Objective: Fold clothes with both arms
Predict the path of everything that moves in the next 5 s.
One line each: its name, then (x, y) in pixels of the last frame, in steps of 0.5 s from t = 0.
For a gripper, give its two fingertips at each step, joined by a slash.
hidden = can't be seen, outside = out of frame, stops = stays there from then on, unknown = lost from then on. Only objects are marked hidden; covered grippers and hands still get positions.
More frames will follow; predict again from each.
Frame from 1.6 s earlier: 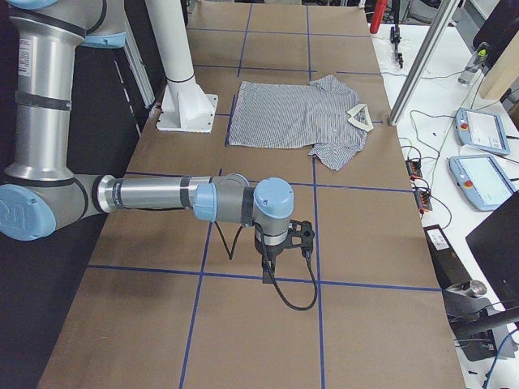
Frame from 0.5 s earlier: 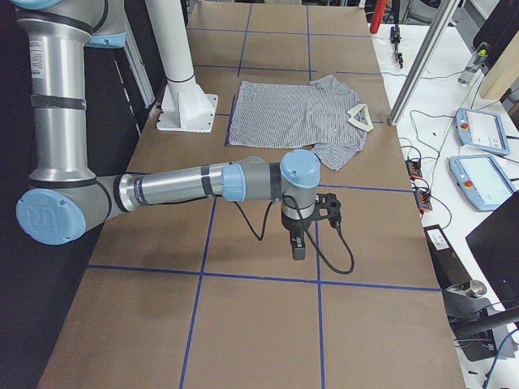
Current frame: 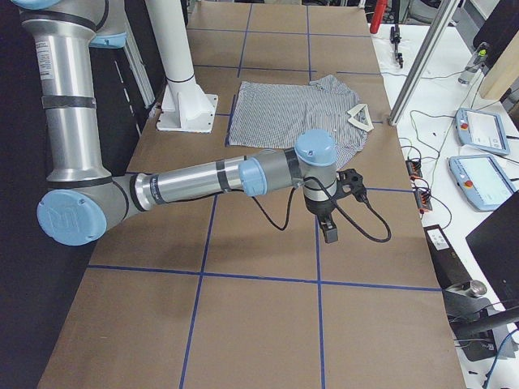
robot's left gripper: outside outside (326, 2)/(319, 8) (324, 11)/(317, 16) stops
robot's right gripper: (318, 215)/(329, 240) (333, 208)/(344, 233) (345, 162)/(349, 184) (349, 148)/(350, 163) (346, 156)/(347, 167) (340, 161)/(341, 171) (336, 164)/(337, 174) (336, 168)/(336, 169) (337, 162)/(337, 162) (335, 133)/(335, 133) (333, 119)/(333, 119)

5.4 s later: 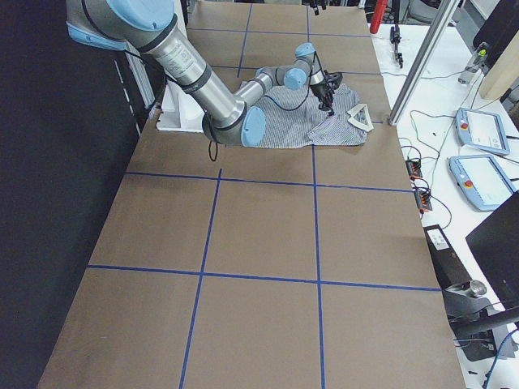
robot's left gripper: (324, 12)/(317, 17) (324, 12)/(317, 17) (324, 12)/(317, 17) (324, 21)/(316, 25) (323, 41)/(318, 46) (327, 64)/(327, 68) (329, 73)/(329, 78) (330, 75)/(330, 80) (331, 76)/(331, 79) (333, 77)/(333, 78) (338, 82)/(338, 82)
robot's right gripper: (332, 115)/(332, 115) (332, 113)/(332, 114) (336, 110)/(332, 117) (348, 107)/(346, 120) (357, 126)/(359, 141) (355, 143)/(359, 161) stops

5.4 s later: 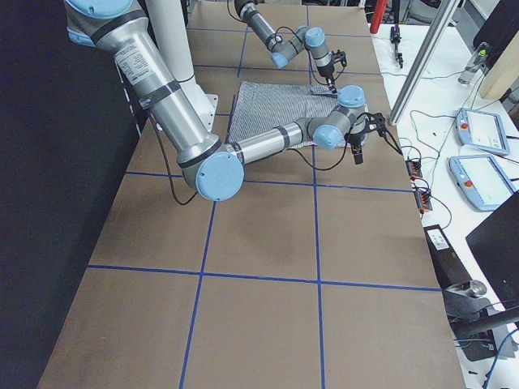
robot's left gripper: (335, 93)/(335, 93) (334, 95)/(334, 99) (327, 82)/(325, 92) (309, 69)/(306, 78) (281, 67)/(277, 74) (254, 72)/(252, 79) (247, 80)/(246, 84) (245, 82)/(244, 86) stops
robot's right gripper: (354, 145)/(358, 163) (354, 142)/(357, 160) (340, 128)/(340, 147) (295, 110)/(291, 127) (258, 113)/(253, 128) (251, 117)/(246, 131) (251, 117)/(246, 132) (251, 118)/(246, 132) (251, 117)/(246, 132) (251, 118)/(246, 133) (245, 127)/(240, 140)

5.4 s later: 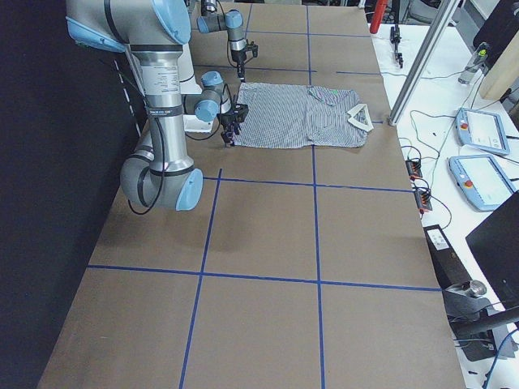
robot's left gripper: (244, 85)/(244, 85) (244, 85)/(244, 85) (244, 85)/(244, 85) (241, 78)/(241, 78) (235, 47)/(235, 47) (248, 42)/(248, 42) (282, 51)/(282, 51) (306, 64)/(306, 64) (318, 77)/(318, 77) (319, 81)/(319, 81) (316, 71)/(314, 79)
robot's right gripper: (238, 135)/(234, 146) (234, 140)/(230, 149) (232, 143)/(232, 144) (230, 136)/(230, 136) (218, 107)/(217, 107) (235, 102)/(235, 103) (279, 109)/(279, 109) (313, 125)/(313, 126) (327, 139)/(327, 140) (328, 149)/(327, 149) (332, 139)/(331, 150)

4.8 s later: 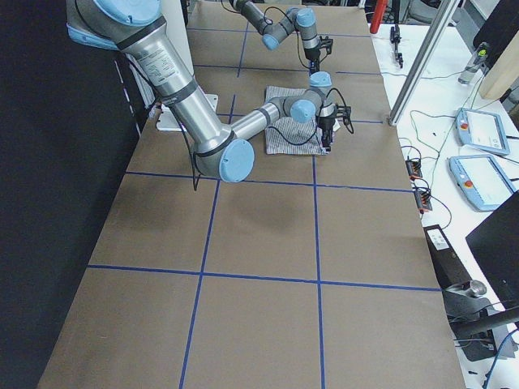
striped polo shirt: (298, 121) (298, 121) (298, 121) (298, 121) (298, 121) (298, 121) (298, 120) (307, 114) (317, 108) (320, 107) (324, 106)
robot's left gripper: (318, 77)/(317, 81) (308, 65)/(304, 75) (284, 77)/(283, 83) (273, 87)/(272, 91) (270, 89)/(270, 92) (269, 91)/(269, 91) (276, 87)/(276, 87) (304, 77)/(304, 77) (336, 75)/(336, 75) (344, 74)/(344, 74) (344, 66)/(341, 76)
robot's right gripper: (330, 144)/(328, 151) (332, 137)/(332, 152) (330, 137)/(332, 153) (331, 137)/(332, 153) (330, 138)/(331, 153) (331, 138)/(331, 153) (331, 138)/(331, 153) (331, 139)/(331, 154) (330, 139)/(331, 154) (329, 137)/(329, 152) (329, 125)/(325, 139)

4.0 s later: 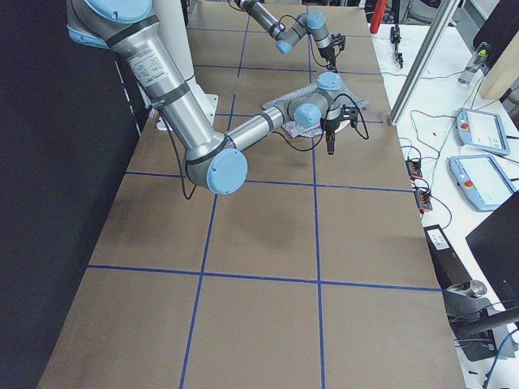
striped polo shirt: (317, 108) (320, 107) (324, 106) (327, 105) (327, 105) (327, 105) (327, 105) (326, 105) (314, 112) (308, 116) (305, 118)
robot's left gripper: (335, 75)/(335, 75) (344, 74)/(344, 74) (344, 66)/(341, 76) (342, 65)/(339, 76) stops
robot's right gripper: (330, 139)/(331, 154) (330, 137)/(329, 153) (329, 126)/(325, 140) (328, 122)/(324, 131) (327, 123)/(323, 130) (325, 125)/(322, 131) (326, 127)/(325, 129) (323, 124)/(323, 124) (300, 132)/(300, 133) (291, 137)/(290, 138) (285, 127)/(281, 136)

